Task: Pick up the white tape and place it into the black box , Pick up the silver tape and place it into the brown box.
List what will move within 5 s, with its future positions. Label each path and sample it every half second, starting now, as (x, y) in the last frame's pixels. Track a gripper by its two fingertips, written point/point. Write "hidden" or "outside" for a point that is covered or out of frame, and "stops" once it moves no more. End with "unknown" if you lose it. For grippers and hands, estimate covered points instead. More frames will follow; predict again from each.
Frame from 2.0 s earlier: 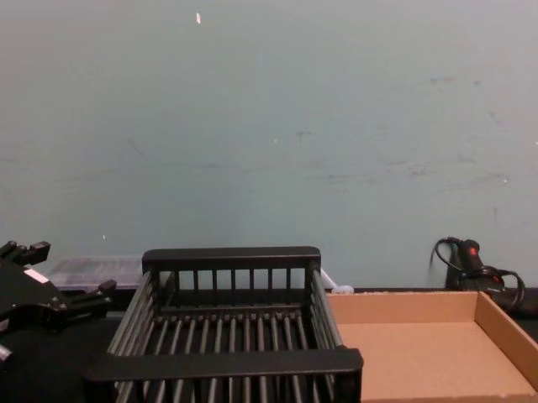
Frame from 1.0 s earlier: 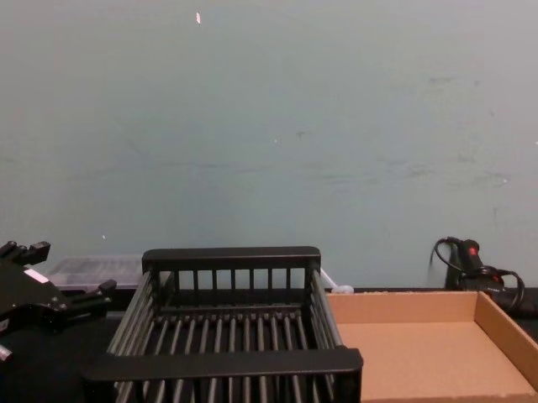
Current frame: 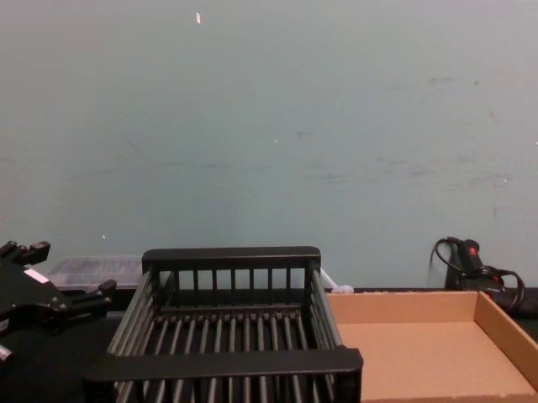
white tape roll: hidden hidden hidden (535, 376) (491, 331) (426, 301) (366, 285) (321, 278) (295, 280) (290, 307) (261, 363)
right gripper: outside outside outside outside (476, 295)/(483, 290) (435, 279)/(442, 274) (376, 261)/(382, 257) (332, 254)/(338, 250) (306, 252)/(312, 249) (305, 255)/(318, 246) (295, 262)/(333, 234)

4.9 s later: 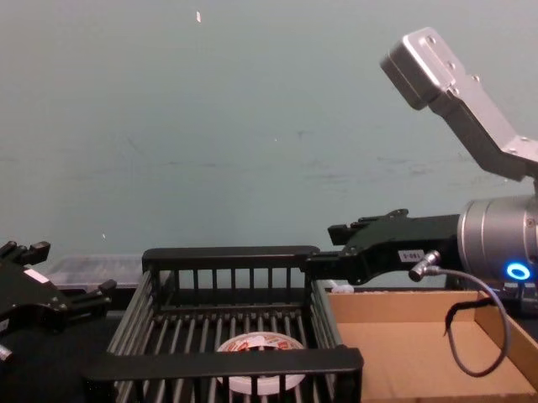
right gripper: (297, 261)/(330, 235) (295, 265)/(345, 228) (328, 268)/(379, 227) (383, 319)/(432, 275) (398, 401)/(450, 368) (387, 401)/(441, 401) outside outside outside outside outside

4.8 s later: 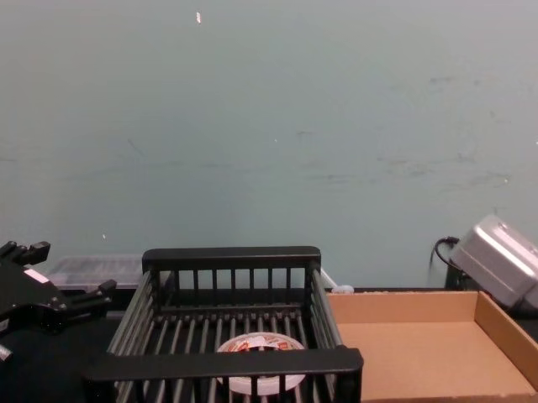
silver tape roll: hidden hidden hidden (412, 401) (426, 372) (447, 329) (436, 347) (429, 363) (444, 366) (459, 369) (459, 369)
right gripper: outside outside outside (412, 401)/(427, 395) (427, 365)/(442, 357) (449, 313)/(464, 306) (444, 316)/(465, 305) (439, 318)/(468, 304) (432, 321)/(475, 301) (425, 324)/(482, 297) (457, 325)/(503, 298)

